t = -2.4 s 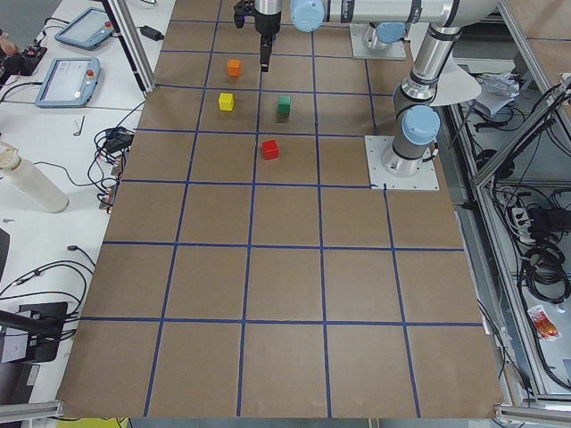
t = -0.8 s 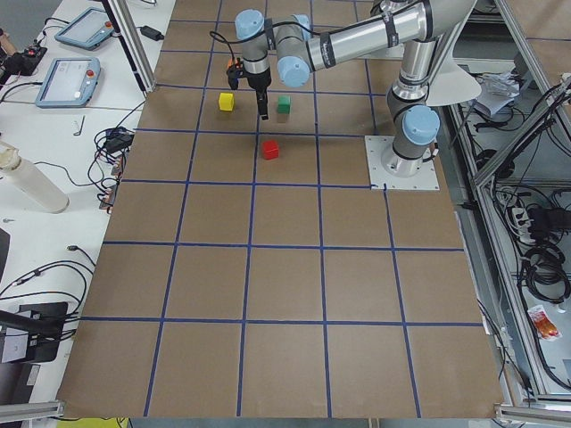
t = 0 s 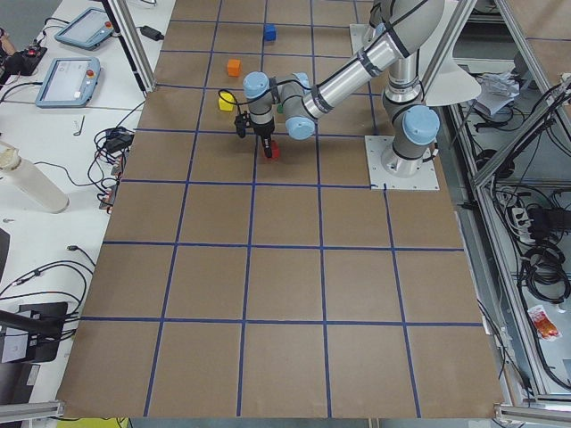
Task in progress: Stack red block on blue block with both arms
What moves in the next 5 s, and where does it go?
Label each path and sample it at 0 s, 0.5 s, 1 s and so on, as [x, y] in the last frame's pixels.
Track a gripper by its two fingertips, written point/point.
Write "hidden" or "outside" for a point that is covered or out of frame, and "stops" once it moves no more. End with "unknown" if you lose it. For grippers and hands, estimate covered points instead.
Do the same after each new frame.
red block: [270, 149] [270, 150] [262, 116] [256, 85] stops
right gripper: [269, 158]/[269, 145] [269, 156]/[269, 147] [261, 122]/[261, 113] [253, 90]/[254, 81] [252, 87]/[253, 79] [250, 85]/[251, 76] [250, 82]/[251, 72] [260, 75]/[260, 65] [268, 69]/[268, 59] stops

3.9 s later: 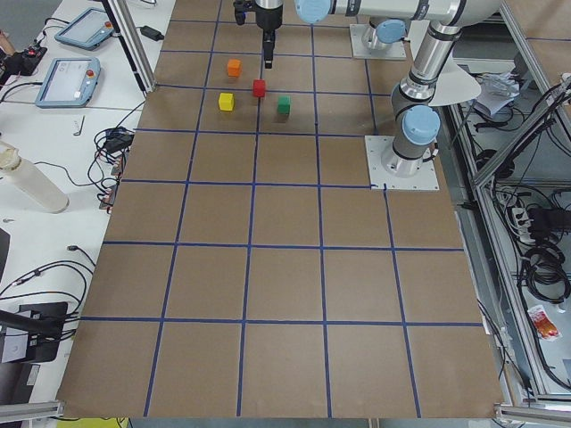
left gripper: outside outside outside [252, 63]/[253, 54] [255, 75]/[256, 66] [257, 85]/[258, 76] [258, 89]/[258, 81] [259, 92]/[259, 86] [262, 70]/[262, 64] [265, 48]/[265, 42] [267, 26]/[267, 20]

